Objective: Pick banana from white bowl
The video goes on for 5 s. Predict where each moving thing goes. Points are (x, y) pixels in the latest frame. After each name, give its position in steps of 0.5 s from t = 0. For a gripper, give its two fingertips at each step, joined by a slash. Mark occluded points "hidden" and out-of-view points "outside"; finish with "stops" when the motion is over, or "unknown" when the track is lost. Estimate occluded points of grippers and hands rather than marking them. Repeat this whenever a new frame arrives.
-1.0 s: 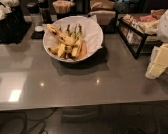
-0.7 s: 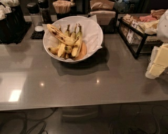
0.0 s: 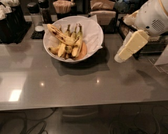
robot gripper with yellow fingers: (117, 59)/(125, 21) (112, 57)/(120, 20) (105, 57)/(114, 21) (83, 53)/(93, 21) (77, 51)/(87, 21) (68, 49)/(80, 22) (64, 48)/(77, 23) (62, 47)/(76, 23) (56, 44)/(72, 23) (55, 42)/(69, 23) (53, 41)/(67, 23)

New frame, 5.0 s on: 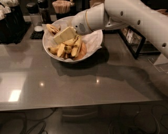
brown-spotted banana: (62, 36) (62, 36) (62, 36) (62, 36) (62, 36) (61, 36) (61, 36) (61, 36) (66, 35) (71, 29) (75, 23)
robot gripper with yellow fingers: (53, 41)/(67, 23) (50, 40)/(66, 23) (48, 40)/(65, 24) (48, 43)/(65, 26) (49, 45)/(65, 28) (53, 42)/(64, 29) (57, 39)/(63, 31) (58, 39)/(63, 32) (65, 37)/(69, 30) (71, 33)/(74, 25) (77, 28)/(80, 19)

